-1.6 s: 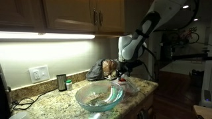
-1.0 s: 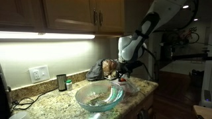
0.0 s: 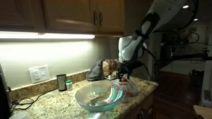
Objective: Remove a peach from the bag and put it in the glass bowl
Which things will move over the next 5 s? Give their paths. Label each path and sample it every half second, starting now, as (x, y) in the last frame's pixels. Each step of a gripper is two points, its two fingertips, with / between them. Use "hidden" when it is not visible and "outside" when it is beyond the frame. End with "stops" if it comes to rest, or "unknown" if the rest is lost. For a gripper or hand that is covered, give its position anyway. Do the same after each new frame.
red peach: (124, 81) (123, 81) (123, 81) (123, 80) (123, 80) (123, 80) (123, 79) (122, 78) (120, 76) (119, 75) (120, 74)
gripper: (128, 79)/(121, 82) (127, 80)/(122, 82) (127, 79)/(122, 82) (126, 79)/(121, 81) (126, 79)/(121, 81) (125, 79)/(120, 81) (125, 78)/(120, 80) (125, 75)/(120, 78) (123, 74)/(118, 76) (122, 72)/(117, 75) (122, 71)/(117, 74)

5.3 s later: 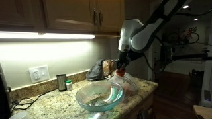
red peach: (120, 73) (117, 71) (115, 73) (113, 74) (112, 77) (110, 79) (108, 81) (106, 83) (104, 84) (103, 85) (102, 86)
gripper: (123, 70)/(118, 72) (121, 68)/(116, 70) (119, 69)/(114, 71) (117, 70)/(111, 73) (115, 73)/(110, 75) (114, 76)/(109, 78) (111, 77)/(106, 80) (109, 79)/(104, 82) (107, 80)/(102, 83) (106, 81)/(101, 84) (105, 82)/(101, 86)

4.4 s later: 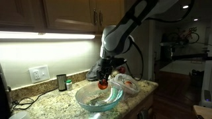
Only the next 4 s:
red peach: (103, 85) (102, 86) (102, 88) (102, 90) (103, 91) (102, 95) (99, 101) (100, 97) (99, 99)
gripper: (106, 81)/(101, 84) (105, 82)/(101, 85) (105, 84)/(100, 87) (105, 86)/(100, 89) (105, 87)/(101, 90) (106, 87)/(101, 91) (107, 85)/(99, 90) stops

